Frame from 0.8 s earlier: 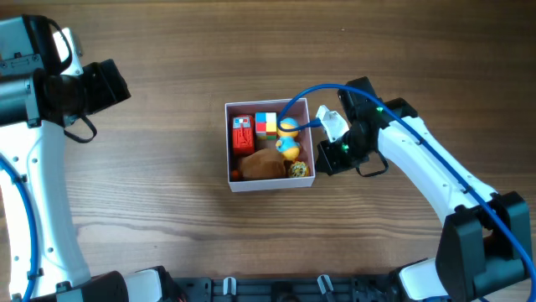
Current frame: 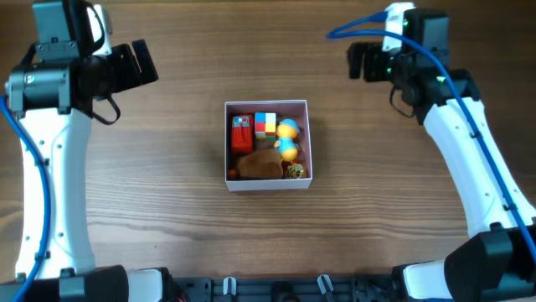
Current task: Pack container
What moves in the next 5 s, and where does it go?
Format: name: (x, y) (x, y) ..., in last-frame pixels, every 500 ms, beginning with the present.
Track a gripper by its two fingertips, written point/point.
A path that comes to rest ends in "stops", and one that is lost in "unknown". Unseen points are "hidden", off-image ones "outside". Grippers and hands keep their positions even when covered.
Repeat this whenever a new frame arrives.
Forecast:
robot's left gripper: (103, 75)/(151, 62) (129, 100)/(175, 92) (135, 176)/(179, 166) (133, 178)/(177, 166) (133, 178)/(177, 166) (133, 178)/(177, 167) (133, 178)/(177, 167) (123, 196)/(167, 183) (136, 159)/(180, 157) (140, 160)/(184, 160) (140, 160)/(184, 160)
robot's right gripper: (351, 52)/(395, 49) (398, 73)/(449, 76) (398, 166)/(446, 172) (398, 166)/(443, 176) (382, 170)/(426, 167) (376, 156)/(419, 152) stops

